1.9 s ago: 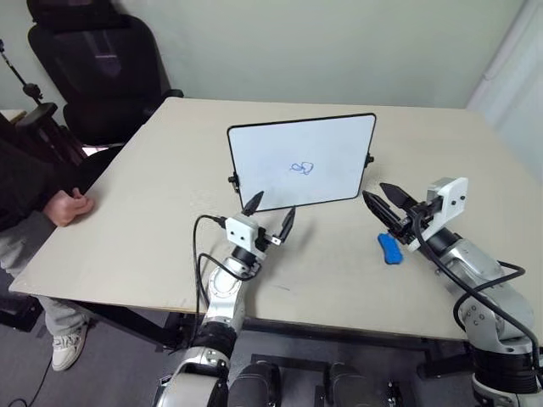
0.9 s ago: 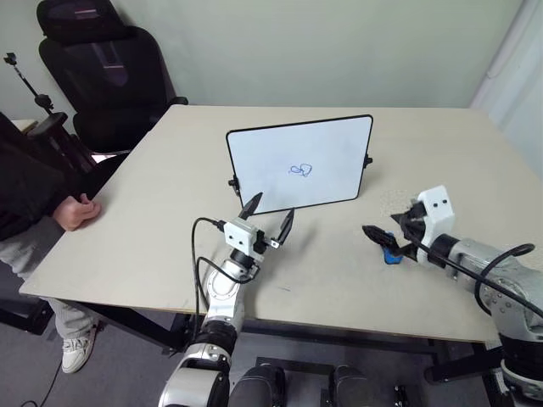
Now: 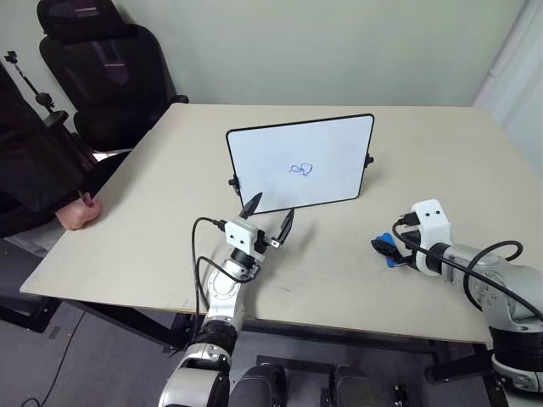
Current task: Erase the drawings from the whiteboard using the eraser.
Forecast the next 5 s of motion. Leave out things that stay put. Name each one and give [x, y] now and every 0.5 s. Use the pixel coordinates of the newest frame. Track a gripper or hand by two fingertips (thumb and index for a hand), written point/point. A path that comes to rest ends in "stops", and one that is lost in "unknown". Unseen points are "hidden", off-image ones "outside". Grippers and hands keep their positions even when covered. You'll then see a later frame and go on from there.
blue eraser: [389, 249] [395, 250] [392, 251] [388, 250] [383, 239] [337, 197] [309, 172] [306, 183] [304, 182] [300, 158] [286, 173]
white marker pen: hidden hidden [141, 165] [94, 162] hidden hidden hidden hidden hidden hidden hidden
left gripper: [262, 192]/[294, 209] [264, 193]/[296, 209] [265, 196]/[297, 212] [263, 198]/[296, 215] [257, 199]/[290, 216] [254, 199]/[288, 214] [255, 196]/[288, 210] [250, 196]/[284, 211] [245, 197]/[279, 212] [238, 199]/[271, 211] [223, 206]/[255, 216]
right gripper: [372, 241]/[399, 235] [376, 254]/[402, 246] [379, 254]/[398, 246] [379, 250]/[394, 244] [375, 237]/[389, 233] [330, 197]/[343, 192] [303, 174]/[315, 167] [301, 185]/[313, 178] [299, 184]/[311, 177] [295, 161]/[307, 154] [281, 177]/[292, 169]
human hand on the left: [86, 193]/[98, 205] [110, 190]/[112, 202] [124, 172]/[137, 179] [87, 164]/[98, 170] [61, 206]/[62, 221] outside outside outside outside outside outside

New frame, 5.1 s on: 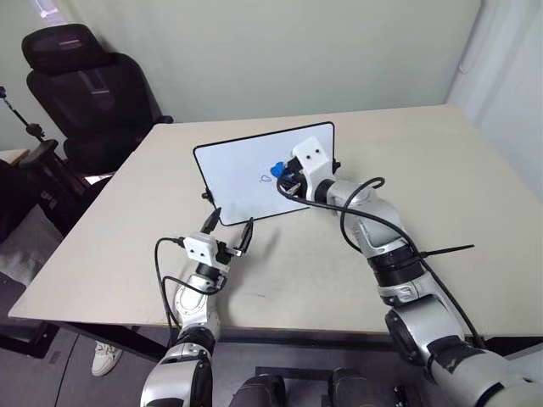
blue eraser: [283, 176] [284, 187] [284, 188] [282, 179] [286, 175] [291, 181] [288, 166] [289, 166] [289, 176] [282, 174] [273, 167]
left gripper: [221, 207]/[252, 217] [227, 201]/[261, 212] [235, 202]/[268, 215] [247, 195]/[282, 208] [249, 193]/[286, 203] [247, 192]/[283, 203] [244, 190]/[280, 200] [238, 197]/[273, 207] [236, 202]/[269, 213] stops
right gripper: [278, 180]/[289, 172] [279, 190]/[291, 183] [279, 191]/[291, 184] [277, 182]/[288, 174] [281, 178]/[292, 170] [286, 184]/[297, 176] [283, 170]/[294, 162] [284, 169]/[295, 162] [283, 179]/[295, 172] [277, 177]/[288, 170] [268, 169]/[279, 162]

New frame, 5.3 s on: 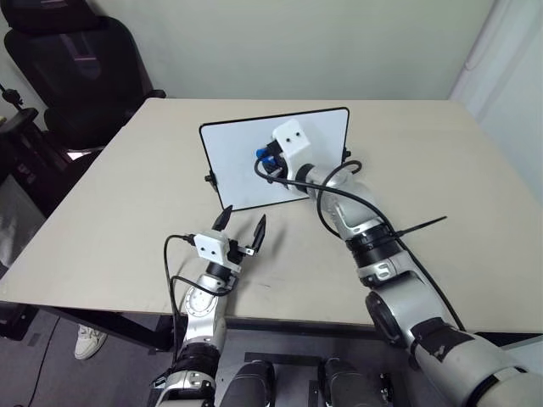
blue eraser: [267, 162] [269, 171] [280, 180] [280, 166] [276, 152] [265, 161] [265, 173] [288, 171] [280, 166] [260, 168] [261, 167]
right gripper: [262, 165]/[273, 158] [263, 176]/[274, 167] [272, 186]/[285, 176] [273, 172]/[285, 163] [270, 158]/[282, 149] [259, 167]/[270, 157] [258, 179]/[270, 170] [282, 176]/[293, 167] [274, 171]/[286, 162] [254, 173]/[266, 165] [254, 171]/[266, 163]

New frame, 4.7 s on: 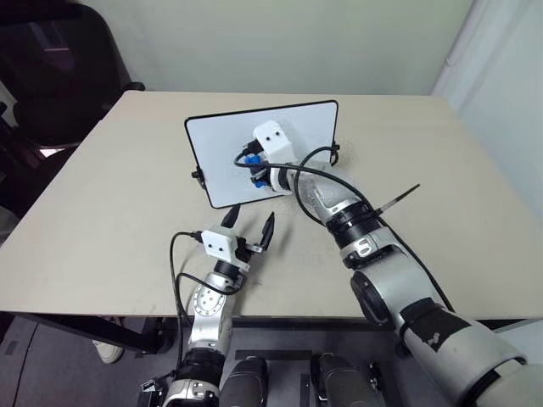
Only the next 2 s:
blue eraser: [255, 170] [264, 164] [276, 163] [313, 175] [360, 201]
right gripper: [249, 176]/[261, 167] [256, 169]/[268, 161] [268, 166]/[280, 161] [306, 176]/[317, 171] [353, 200]/[364, 198]

